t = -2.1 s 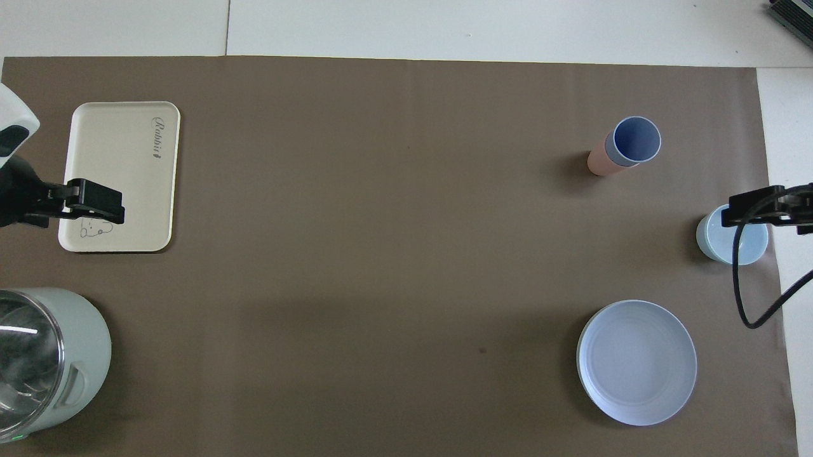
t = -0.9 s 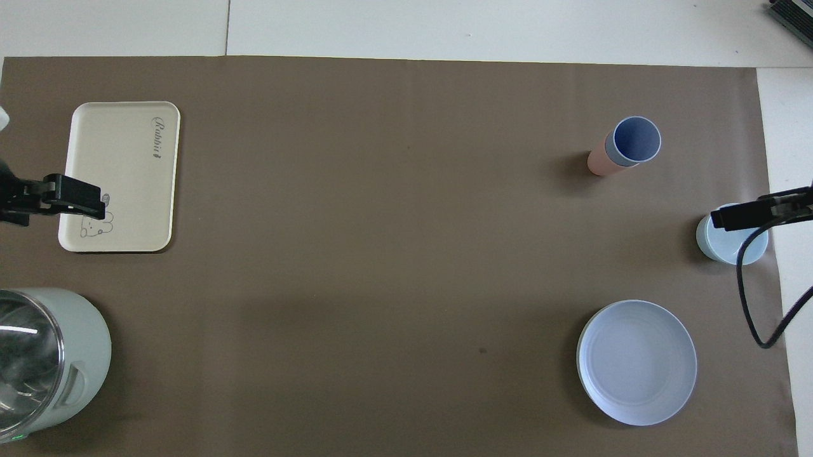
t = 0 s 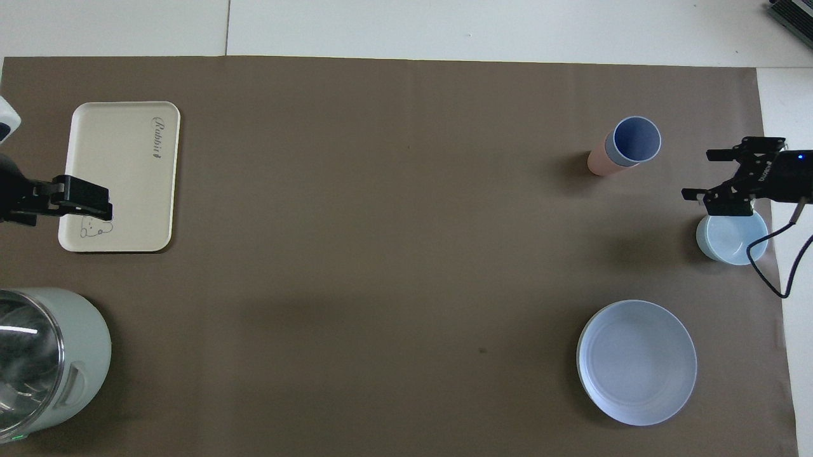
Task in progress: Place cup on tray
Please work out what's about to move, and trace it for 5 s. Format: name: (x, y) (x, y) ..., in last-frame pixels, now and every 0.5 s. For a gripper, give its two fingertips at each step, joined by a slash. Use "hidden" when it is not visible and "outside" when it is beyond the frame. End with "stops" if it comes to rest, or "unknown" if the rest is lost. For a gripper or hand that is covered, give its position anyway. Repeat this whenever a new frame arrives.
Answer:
blue cup: (628, 145) (628, 145) (627, 145) (626, 144) (625, 143) (624, 142) (622, 142) (622, 142) (619, 138) (620, 135) (622, 118)
pink cup: (614, 154) (614, 154) (614, 154) (613, 153) (612, 153) (611, 152) (610, 151) (610, 151) (608, 148) (609, 146) (612, 134)
robot's left gripper: (106, 212)/(34, 218) (106, 212)/(34, 218) (106, 212)/(34, 218) (106, 213)/(35, 218) (106, 210)/(35, 216) (106, 209)/(35, 215) (106, 209)/(35, 215) (106, 209)/(35, 215) (106, 208)/(34, 214) (105, 202)/(34, 208) (125, 189)/(58, 195)
robot's right gripper: (710, 156)/(687, 192) (660, 153)/(643, 188) (643, 146)/(628, 182) (639, 141)/(624, 177) (636, 136)/(620, 172) (625, 132)/(609, 166) (620, 129)/(604, 165) (618, 130)/(601, 166) (609, 128)/(593, 160) (610, 127)/(594, 157) (619, 105)/(600, 136)

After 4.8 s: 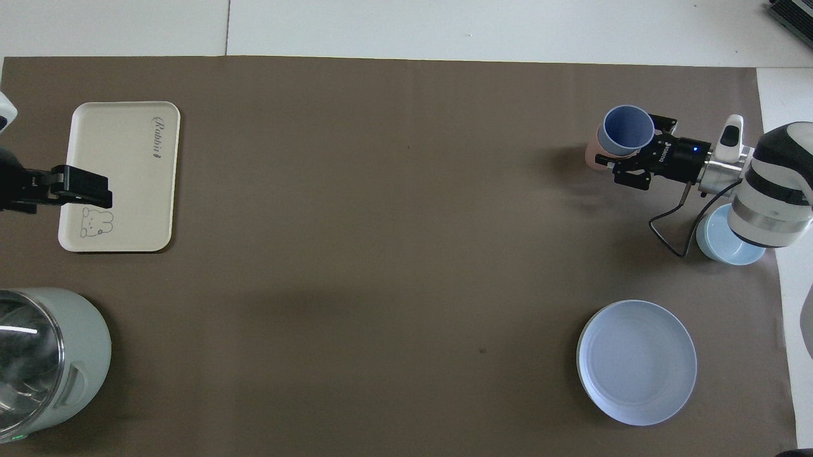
blue cup: (621, 133) (620, 94) (557, 95) (502, 117) (462, 137) (457, 142) (457, 142) (459, 137) (420, 106) (305, 68) (159, 57)
pink cup: (610, 145) (613, 116) (559, 122) (513, 147) (478, 166) (473, 169) (473, 169) (473, 166) (472, 162) (487, 146) (530, 118)
robot's left gripper: (109, 196)/(37, 201) (155, 173)/(95, 183) (282, 132)/(239, 155) (376, 95)/(340, 125) (428, 85)/(399, 114) (435, 112)/(411, 131) (443, 137)/(429, 147) (437, 139)/(433, 142) (417, 115)/(412, 118) (278, 69)/(274, 73) (104, 54)/(100, 56)
robot's right gripper: (615, 115)/(599, 146) (616, 93)/(592, 123) (568, 100)/(533, 126) (522, 120)/(483, 145) (487, 137)/(447, 163) (481, 142)/(441, 168) (482, 142)/(442, 169) (485, 140)/(445, 166) (486, 139)/(446, 166) (489, 137)/(450, 164) (551, 96)/(515, 124)

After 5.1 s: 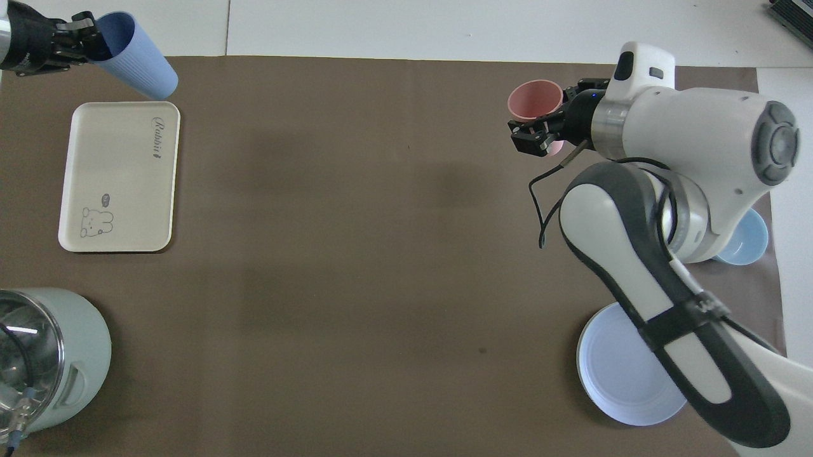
blue cup: (136, 57) (81, 121) (99, 138) stops
pink cup: (539, 113) (583, 113) (595, 128) (599, 143) (601, 153) (600, 157) stops
robot's left gripper: (80, 59)/(75, 61) (44, 119)/(39, 121) (79, 136)/(75, 138) (89, 117)/(55, 126) (117, 121)/(62, 126) (158, 143)/(91, 146) (133, 203)/(58, 205) (131, 216)/(58, 216) (126, 216)/(53, 214) (124, 214)/(55, 212) (128, 215)/(60, 213)
robot's right gripper: (564, 91)/(530, 119) (586, 97)/(561, 121) (593, 110)/(576, 141) (599, 127)/(585, 162) (595, 136)/(582, 170) (596, 139)/(583, 173) (601, 136)/(586, 175) (607, 128)/(591, 169) (633, 102)/(611, 142) (652, 111)/(608, 139) (730, 167)/(666, 168)

